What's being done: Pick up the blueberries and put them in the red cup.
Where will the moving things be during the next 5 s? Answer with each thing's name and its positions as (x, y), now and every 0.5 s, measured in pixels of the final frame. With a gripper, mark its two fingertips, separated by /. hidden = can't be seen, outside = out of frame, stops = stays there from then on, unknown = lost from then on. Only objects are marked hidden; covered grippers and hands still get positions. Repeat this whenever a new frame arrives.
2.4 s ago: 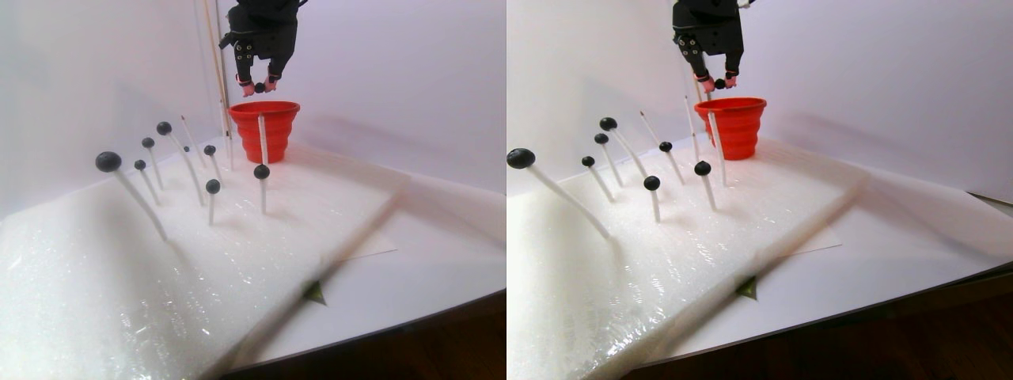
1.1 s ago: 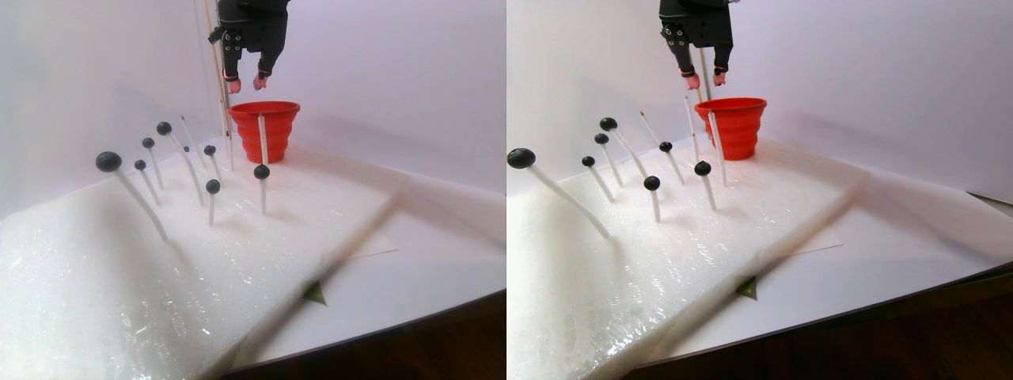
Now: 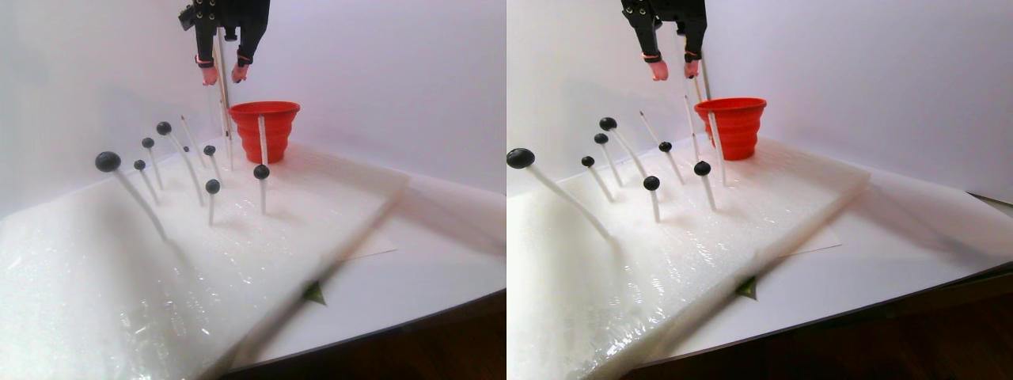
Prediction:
black gripper with pink fingertips: (211, 82)/(237, 79) (198, 76)/(226, 73) (185, 76)/(215, 74) (201, 100)/(231, 97) (204, 120)/(233, 117) (199, 131)/(226, 128) (196, 141)/(223, 138) (195, 147)/(222, 142) (195, 153)/(220, 148) stops

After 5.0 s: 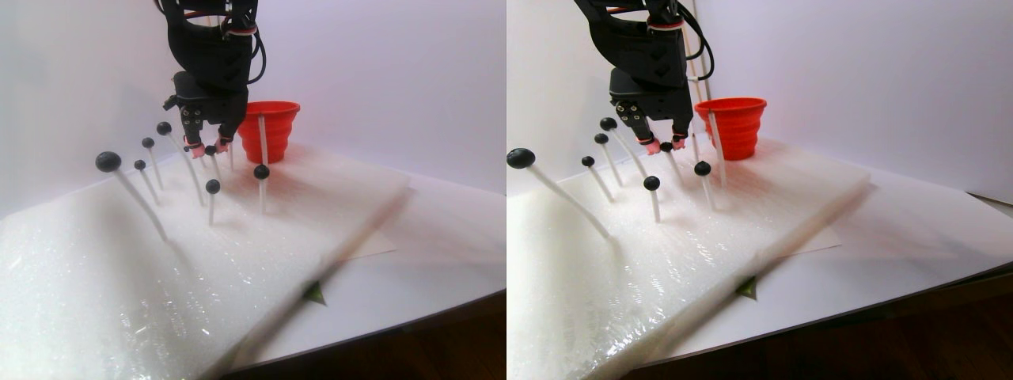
blueberry: (211, 149) (211, 141) (211, 125) (223, 106) (236, 93) (250, 86) (255, 91) (261, 95) hidden hidden hidden
black gripper with pink fingertips: (199, 155)/(220, 149) (201, 146)/(222, 139) (200, 130)/(221, 124) (213, 112)/(233, 106) (225, 98)/(245, 93) (240, 91)/(259, 88) (246, 94)/(265, 91) (251, 97)/(270, 94) (248, 96)/(268, 93) (240, 92)/(262, 89) (232, 88)/(255, 85)

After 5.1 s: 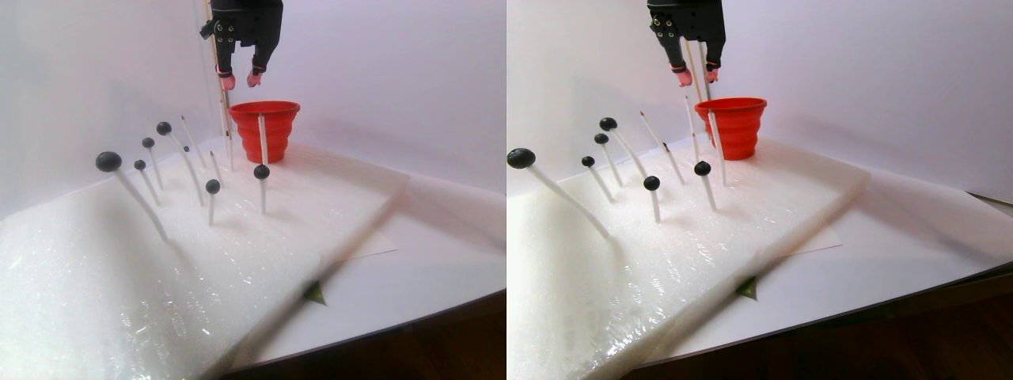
black gripper with pink fingertips: (230, 87)/(253, 84) (215, 81)/(241, 78) (204, 76)/(231, 73) (190, 71)/(220, 68) (176, 72)/(207, 70) (164, 81)/(197, 79) (152, 89)/(187, 88) (149, 103)/(184, 100) (148, 118)/(182, 114) (147, 132)/(180, 127) (151, 133)/(180, 128)

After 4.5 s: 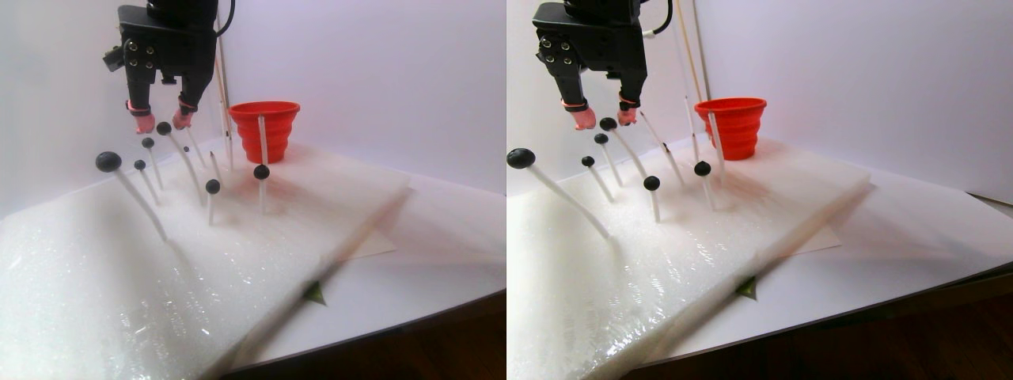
blueberry: (163, 128) (165, 127) (168, 127) (169, 114) (169, 101) (185, 89) (211, 84) (234, 82) (247, 84) (256, 90) (260, 92)
black gripper with pink fingertips: (147, 131)/(180, 127) (151, 133)/(180, 127) (155, 135)/(180, 128) (156, 122)/(181, 116) (157, 109)/(182, 104) (173, 97)/(198, 92) (199, 93)/(223, 87) (225, 89)/(245, 84) (237, 90)/(258, 85) (247, 93)/(268, 90) (250, 97)/(269, 93)

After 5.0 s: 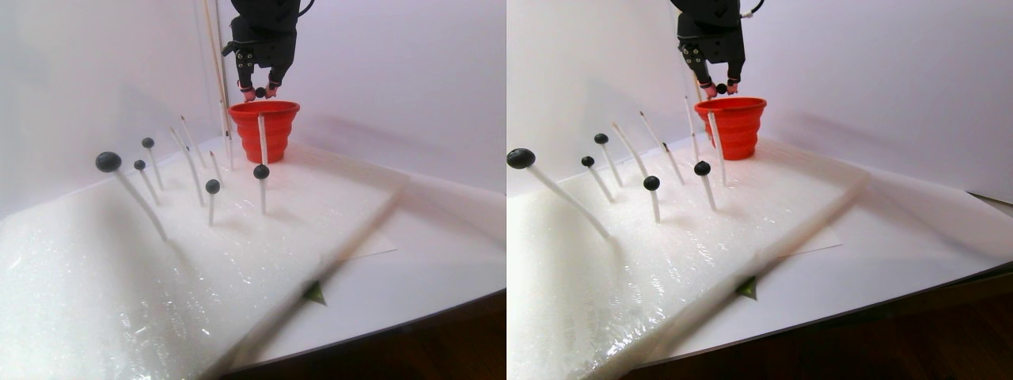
black gripper with pink fingertips: (250, 97)/(269, 93) (247, 100)/(269, 97) (245, 85)/(269, 82) (244, 81)/(269, 76) (243, 75)/(270, 71) (242, 69)/(270, 65) (241, 63)/(271, 60) (237, 58)/(269, 55) (235, 67)/(272, 64) (239, 81)/(278, 76) (244, 99)/(283, 94)

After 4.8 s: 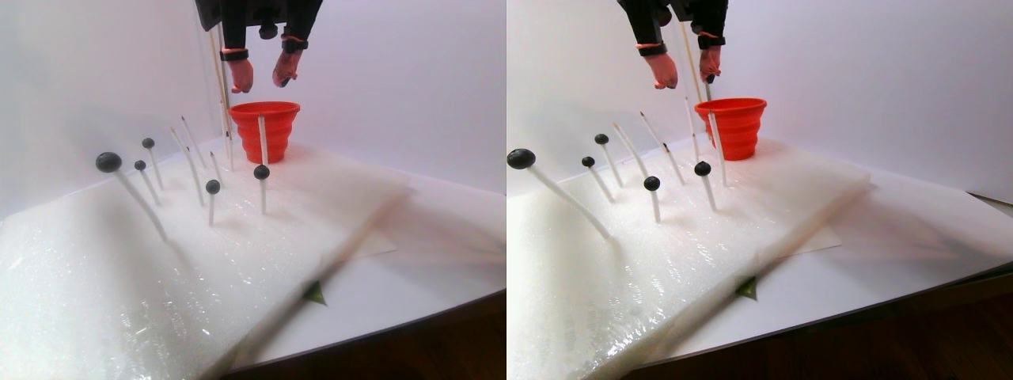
black gripper with pink fingertips: (242, 89)/(282, 84) (247, 114)/(285, 109) (247, 133)/(285, 127) (248, 145)/(285, 139) (247, 156)/(283, 149) (242, 160)/(278, 154) (239, 168)/(275, 161) (241, 174)/(275, 168) (244, 180)/(277, 174) (248, 180)/(279, 173) (251, 176)/(279, 168)

